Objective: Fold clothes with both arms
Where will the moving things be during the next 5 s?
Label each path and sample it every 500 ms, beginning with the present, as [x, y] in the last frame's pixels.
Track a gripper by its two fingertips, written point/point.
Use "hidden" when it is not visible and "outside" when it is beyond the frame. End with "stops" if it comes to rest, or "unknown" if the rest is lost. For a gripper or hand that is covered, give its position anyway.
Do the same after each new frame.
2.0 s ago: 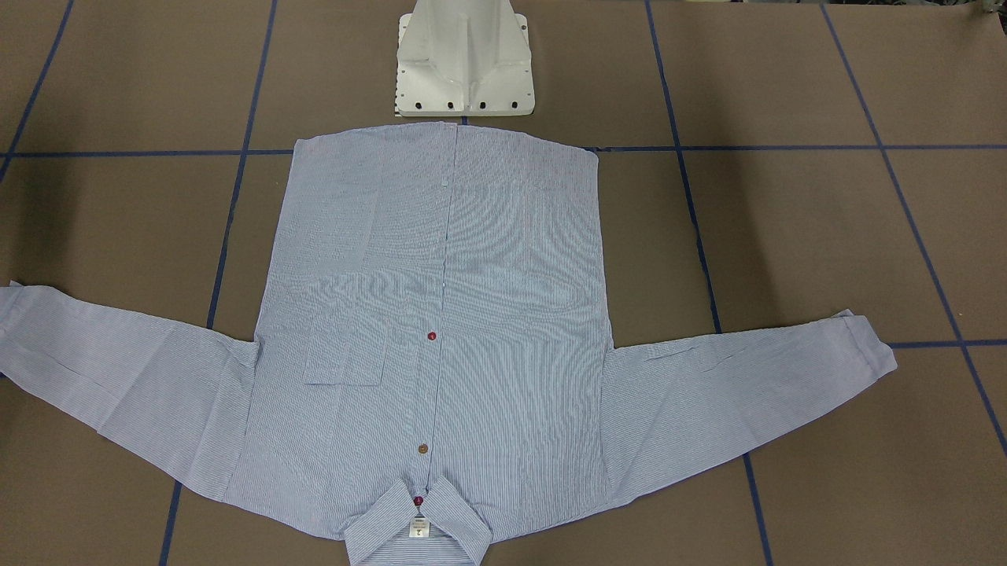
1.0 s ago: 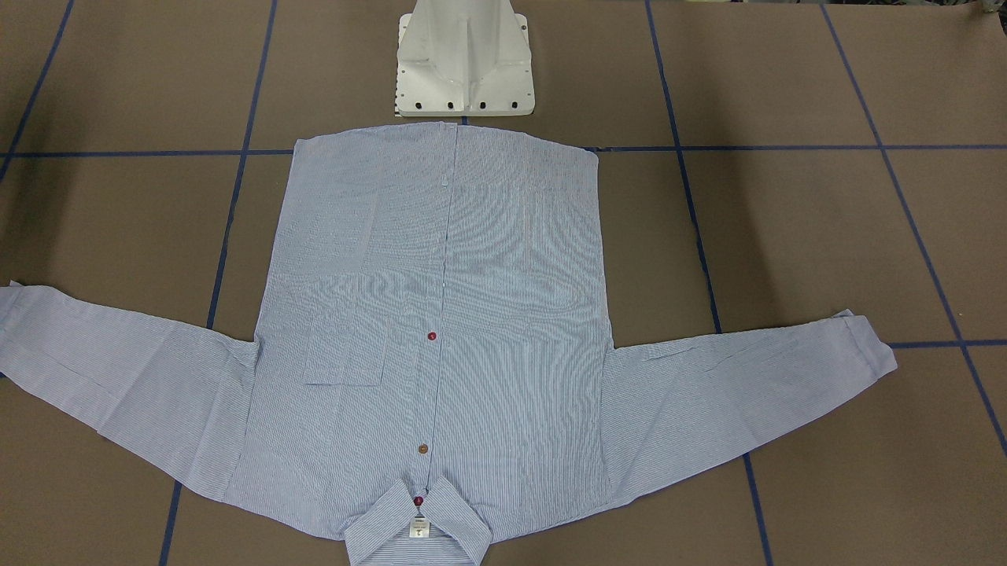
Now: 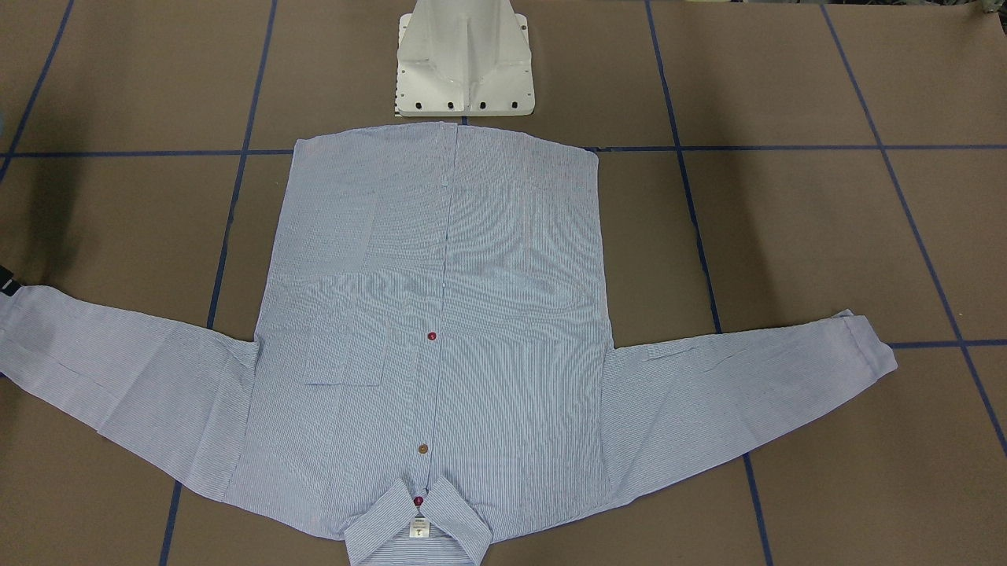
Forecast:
light blue striped shirt: [437, 346] [437, 346] [437, 346] [445, 346] [453, 346] [461, 346] [473, 346] stops
robot's left gripper: outside outside outside outside outside outside outside outside outside outside/[998, 258] [982, 335]/[930, 329]
robot's right gripper: [13, 290]/outside [21, 298]/outside [18, 299]/outside [20, 290]/[20, 290] [80, 314]/[80, 314] [303, 353]/[303, 353] [492, 355]/[492, 355] [546, 350]/[546, 350] [572, 358]/[544, 348] [595, 348]/[535, 326] [450, 330]/[396, 313]

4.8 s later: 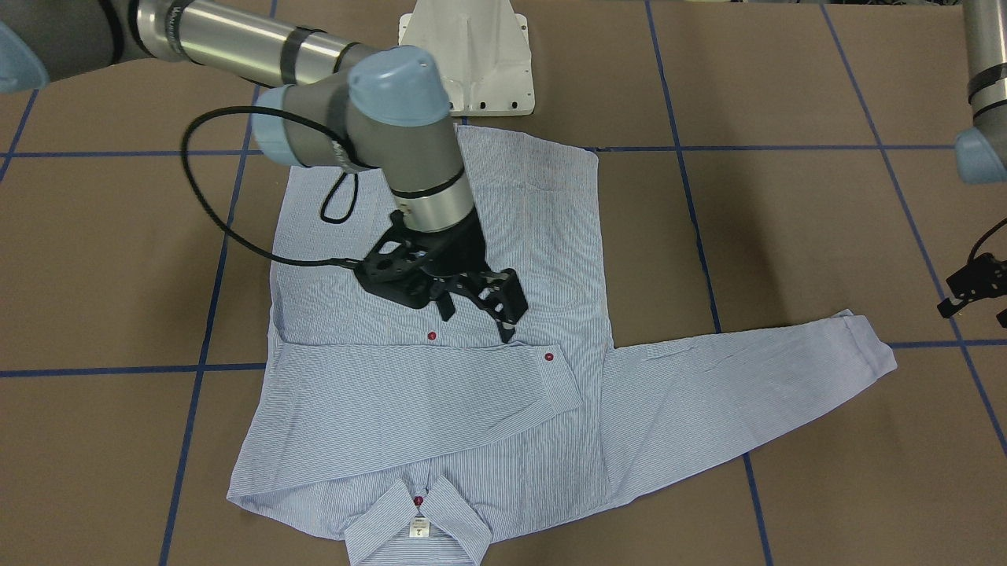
light blue striped shirt: [477, 346] [477, 346] [477, 346] [477, 346] [477, 346] [473, 345] [468, 344] [454, 341] [442, 339] stops
robot's left gripper: [1000, 321]/[945, 311] [942, 339]/[897, 339] [912, 344]/[872, 345] [888, 344]/[864, 344] [877, 341]/[868, 341] [859, 343]/[859, 343] [756, 369]/[756, 369] [572, 373]/[572, 373] [419, 339]/[419, 340] [331, 326]/[331, 326] [311, 344]/[310, 344]
robot's right gripper: [513, 339]/[458, 319] [372, 322]/[320, 307] [335, 315]/[284, 300] [330, 315]/[280, 300] [330, 315]/[279, 300] [315, 319]/[265, 303] [241, 325]/[191, 308] [177, 316]/[125, 300] [162, 315]/[110, 299] [155, 309]/[103, 293] [143, 295]/[91, 279]

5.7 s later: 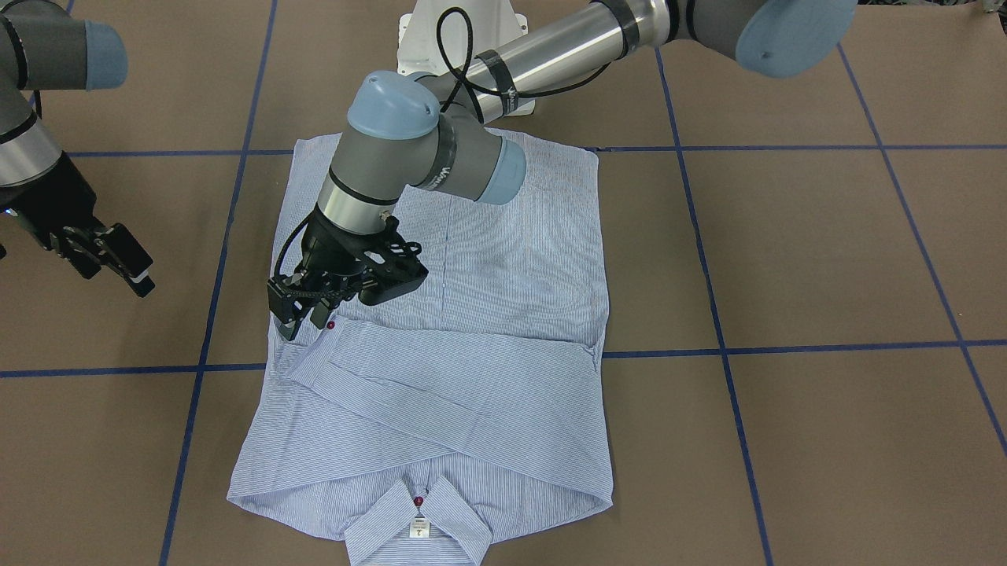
robot's left gripper: [312, 328]/[291, 336] [421, 263]/[396, 265] [553, 221]/[531, 218] [567, 205]/[545, 202] [568, 203]/[547, 200] [570, 204]/[549, 200] [571, 204]/[549, 200] [571, 204]/[550, 201] [586, 202]/[565, 199] [629, 184]/[610, 186] [624, 168]/[606, 172]
robot's right gripper: [149, 291]/[99, 275] [254, 252]/[211, 236] [325, 169]/[288, 154] [324, 145]/[294, 130] [321, 150]/[293, 135] [318, 152]/[291, 137] [316, 153]/[291, 138] [307, 150]/[300, 146] [304, 138]/[304, 138] [298, 129]/[298, 129] [298, 129]/[297, 129]

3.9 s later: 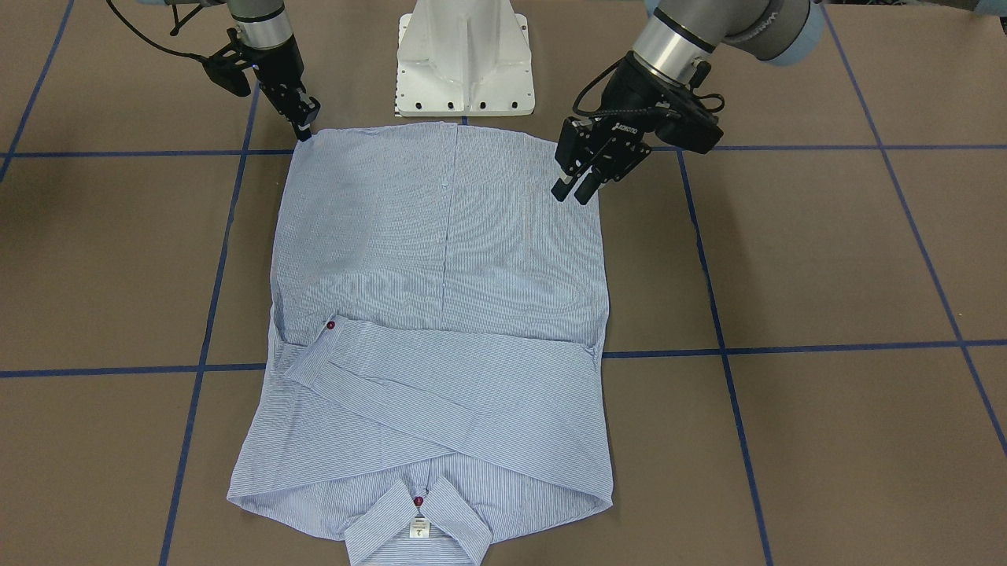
light blue striped shirt: [434, 336] [434, 336] [434, 335] [434, 335] [434, 335] [434, 335] [434, 335] [434, 335] [438, 327] [441, 319] [444, 312]
robot's left gripper: [579, 203]/[558, 199] [626, 187]/[607, 189] [626, 170]/[607, 173] [607, 156]/[589, 160] [602, 156]/[585, 160] [602, 157]/[586, 161] [601, 158]/[586, 162] [594, 159]/[588, 161] [592, 151]/[592, 151] [590, 113]/[590, 113] [578, 92]/[578, 92]
robot's right gripper: [305, 140]/[305, 140] [299, 130]/[298, 129] [298, 129]/[298, 129] [297, 130]/[297, 129] [297, 130]/[296, 130] [296, 130]/[296, 130] [296, 130]/[296, 130] [296, 130]/[296, 130] [296, 130]/[296, 130] [294, 126]/[293, 125] [288, 119]/[287, 118]

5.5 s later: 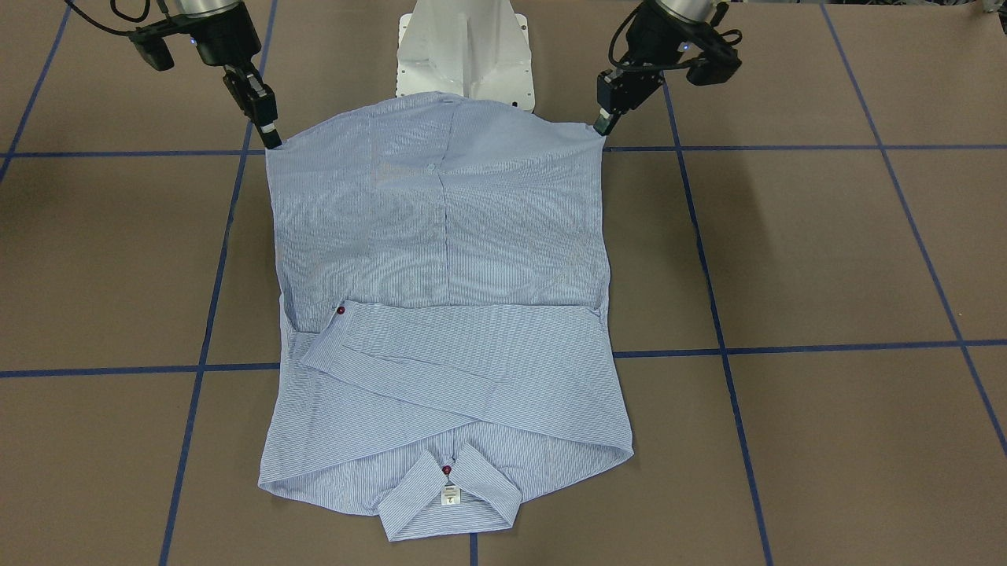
light blue striped shirt: [444, 314] [444, 336] [447, 368] [450, 392] [450, 399] [451, 401] [452, 401] [452, 401] [452, 401] [452, 401] [447, 387]
robot's left gripper: [599, 134]/[599, 134] [634, 181]/[634, 181] [639, 278]/[638, 279] [659, 370]/[659, 370] [653, 444]/[653, 444] [656, 464]/[651, 467] [662, 462]/[646, 472] [670, 452]/[654, 461] stops
robot's right gripper: [275, 148]/[275, 148] [238, 169]/[238, 169] [263, 243]/[263, 243] [247, 343]/[246, 343] [244, 410]/[244, 410] [251, 425]/[250, 424] [263, 449]/[252, 435] [285, 363]/[265, 342] [301, 311]/[280, 292] stops

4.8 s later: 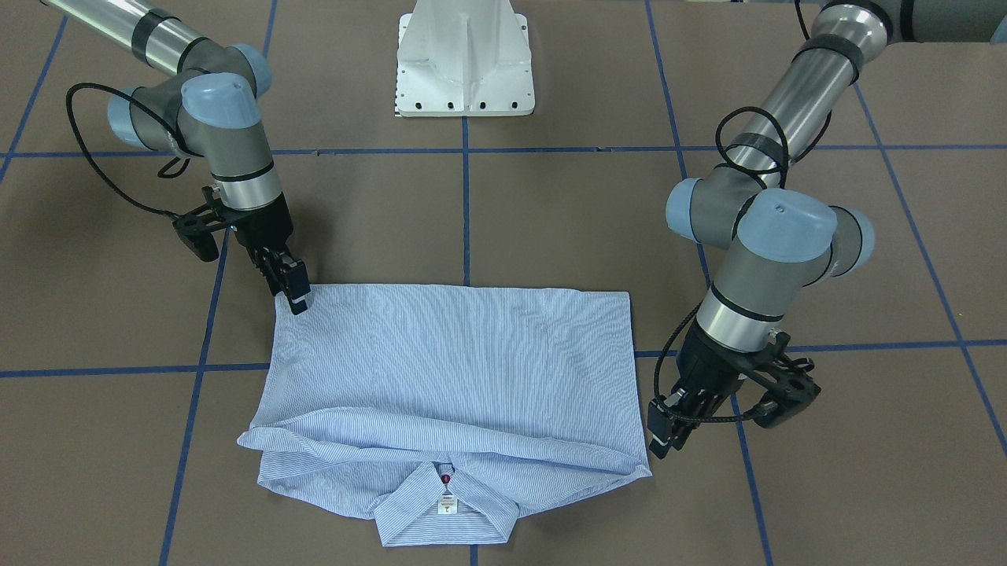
light blue striped shirt: [452, 401] [440, 363] [428, 326] [416, 286] [405, 228] [401, 206] [405, 208] [410, 212] [415, 215] [442, 257] [474, 307]
robot's left gripper: [672, 447]/[656, 455] [678, 440]/[663, 447] [680, 433]/[665, 440] [665, 410]/[649, 415] [646, 350]/[630, 354] [601, 256]/[584, 260] [576, 242]/[558, 248] [566, 248]/[549, 253] [565, 257]/[565, 257] [593, 353]/[593, 353] [596, 451]/[595, 451]
robot's right gripper: [300, 313]/[280, 295] [295, 309]/[291, 305] [301, 257]/[300, 257] [343, 118]/[342, 118] [364, 38]/[362, 37] [364, 78]/[336, 61] [350, 146]/[317, 122] [345, 178]/[314, 152] [342, 196]/[312, 168] [341, 202]/[310, 174] [353, 212]/[322, 187]

